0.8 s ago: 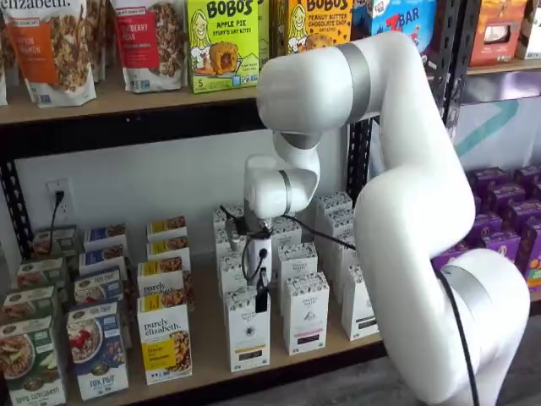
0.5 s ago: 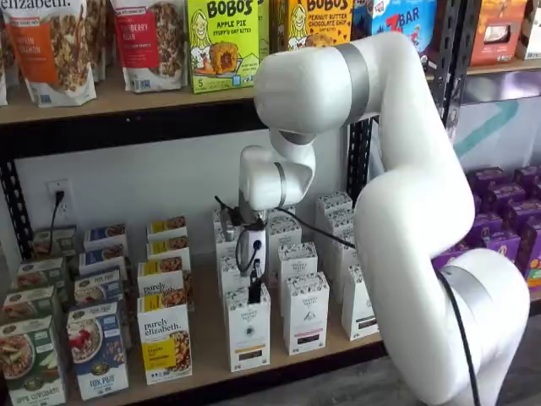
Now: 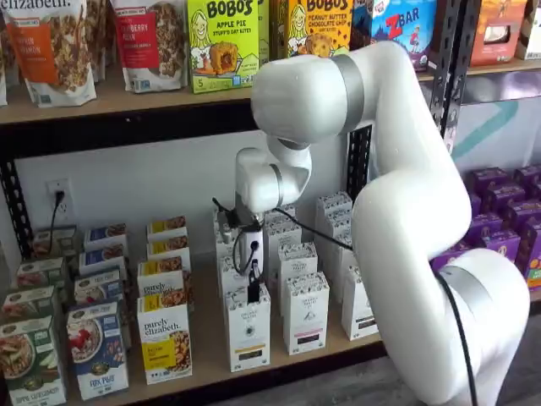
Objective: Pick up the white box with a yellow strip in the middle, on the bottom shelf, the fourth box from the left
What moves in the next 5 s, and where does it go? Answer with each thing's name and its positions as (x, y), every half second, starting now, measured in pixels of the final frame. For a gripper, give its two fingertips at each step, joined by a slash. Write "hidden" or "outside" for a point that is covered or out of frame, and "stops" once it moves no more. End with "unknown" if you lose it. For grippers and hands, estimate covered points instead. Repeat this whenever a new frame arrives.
white box with yellow strip: (248, 328) (248, 328) (248, 328) (248, 328) (248, 328) (248, 328) (248, 329) (248, 330) (250, 332) (256, 336) (259, 338)
gripper: (253, 297)/(246, 274) (252, 302)/(245, 279) (254, 308)/(247, 285) (254, 314)/(247, 292) (254, 319)/(247, 296) (253, 318)/(247, 300) (254, 319)/(248, 301) (253, 318)/(249, 305) (255, 320)/(251, 307) (262, 322)/(257, 308) (267, 324)/(263, 310)

